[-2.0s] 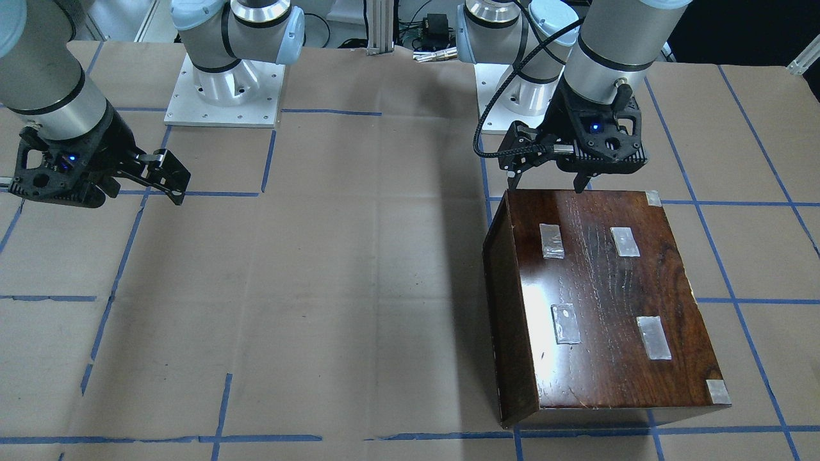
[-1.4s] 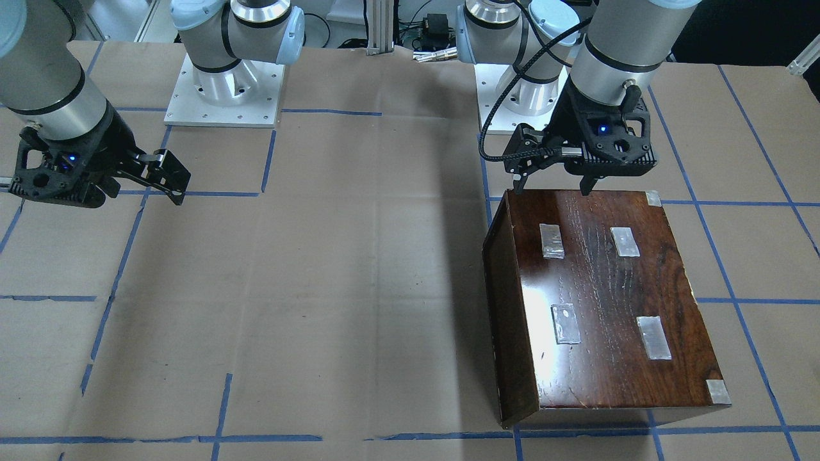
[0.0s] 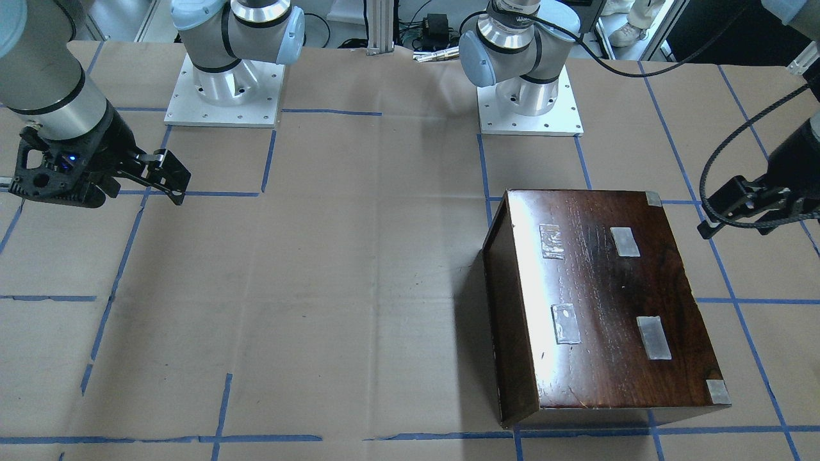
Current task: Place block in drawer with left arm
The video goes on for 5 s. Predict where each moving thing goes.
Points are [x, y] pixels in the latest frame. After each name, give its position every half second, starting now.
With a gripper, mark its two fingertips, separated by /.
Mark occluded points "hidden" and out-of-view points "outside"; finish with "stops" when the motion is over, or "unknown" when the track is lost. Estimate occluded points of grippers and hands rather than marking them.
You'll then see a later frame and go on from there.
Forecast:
light wooden drawer: hidden hidden hidden hidden hidden hidden hidden [624, 302] [642, 302] [660, 302] [675, 302]
robot's left gripper: [755, 230]/[702, 233] [774, 247]/[730, 245] [753, 257]/[712, 251] [736, 272]/[699, 265] [724, 281]/[688, 275] [715, 291]/[681, 285] [713, 300]/[679, 294] [723, 302]/[688, 297] [740, 298]/[706, 292] [757, 298]/[723, 292] [782, 298]/[747, 293]

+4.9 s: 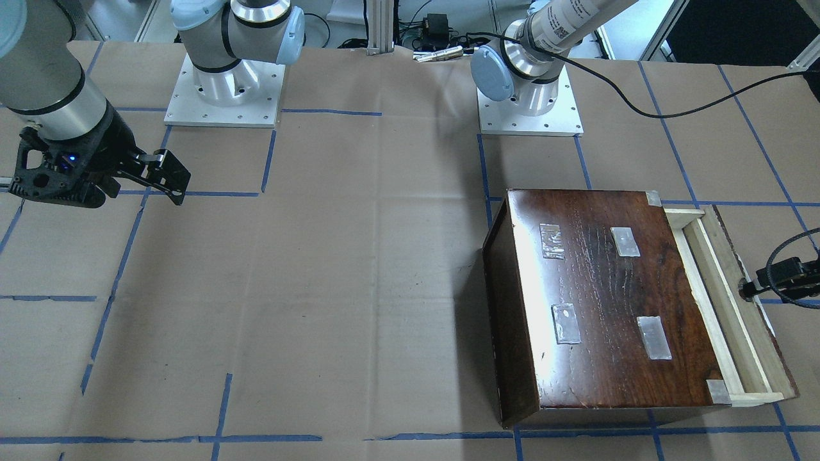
light wooden drawer: [674, 302] [680, 302] [687, 302] stops
robot's left gripper: [778, 298]/[743, 293] [789, 296]/[753, 291] [806, 288]/[769, 285] outside/[803, 284] outside outside outside outside outside outside outside

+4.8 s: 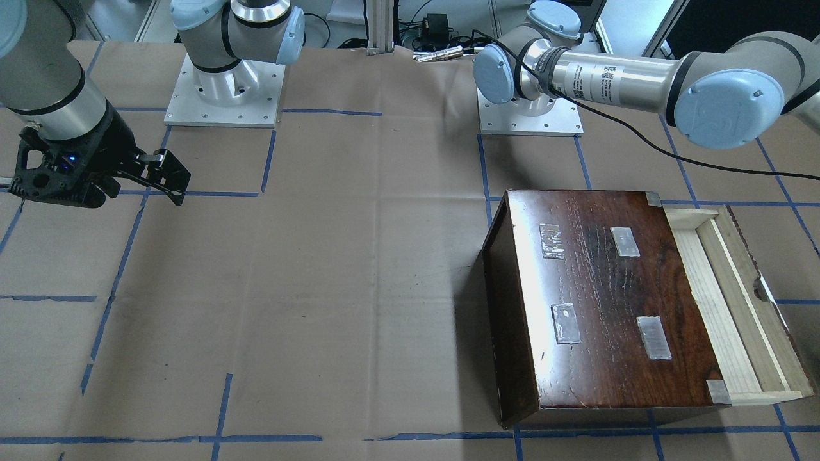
yellow block: hidden hidden hidden hidden hidden [711, 251] [706, 255] [700, 259] [694, 263] stops
robot's left gripper: outside outside outside outside/[802, 260] [751, 238]/[725, 240] [714, 244]/[688, 245] [706, 261]/[681, 262] [716, 261]/[683, 263] [742, 241]/[696, 244] [715, 213]/[668, 220] [648, 201]/[598, 212]

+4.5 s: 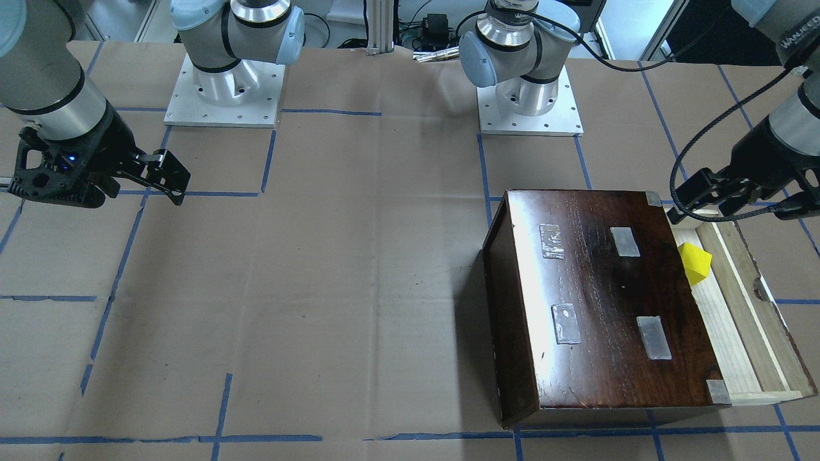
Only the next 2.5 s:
robot's left gripper: [720, 214]/[672, 221] [653, 201]/[603, 212] [594, 192]/[540, 202] [577, 185]/[519, 186] stops

